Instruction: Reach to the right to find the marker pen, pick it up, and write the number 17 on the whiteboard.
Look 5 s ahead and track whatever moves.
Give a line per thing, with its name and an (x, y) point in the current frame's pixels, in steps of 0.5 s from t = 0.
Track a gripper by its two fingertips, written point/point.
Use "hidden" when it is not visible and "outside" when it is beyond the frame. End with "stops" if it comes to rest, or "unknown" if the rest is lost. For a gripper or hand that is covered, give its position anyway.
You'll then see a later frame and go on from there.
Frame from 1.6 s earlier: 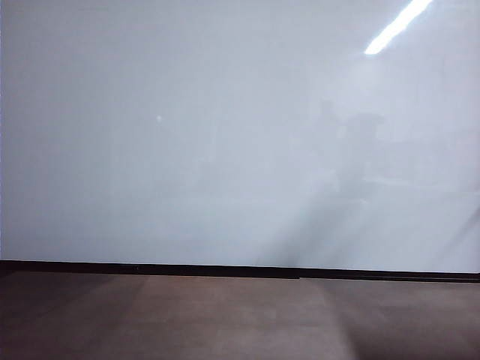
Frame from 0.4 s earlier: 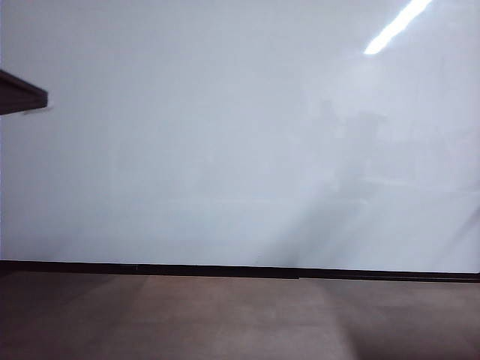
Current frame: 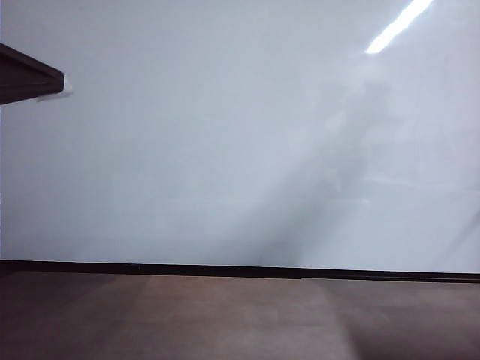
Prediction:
robot's left gripper: (107, 131)/(107, 131) (101, 134)/(101, 134) (101, 134)/(101, 134) (101, 139)/(101, 139) (78, 148)/(78, 148) (79, 148)/(79, 148) (79, 148)/(79, 148) (79, 148)/(79, 148) (79, 148)/(79, 148) (56, 151)/(56, 151) (49, 160)/(49, 160)

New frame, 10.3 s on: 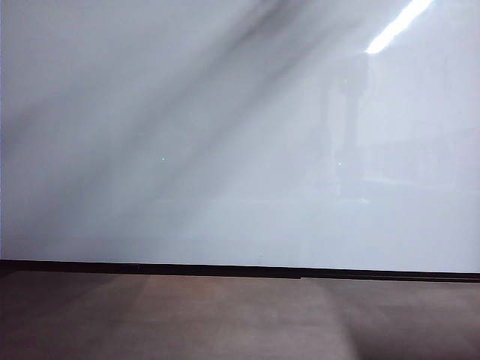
robot's right gripper: outside outside outside outside outside/(360, 2) (355, 17)/(360, 19) outside outside outside outside outside

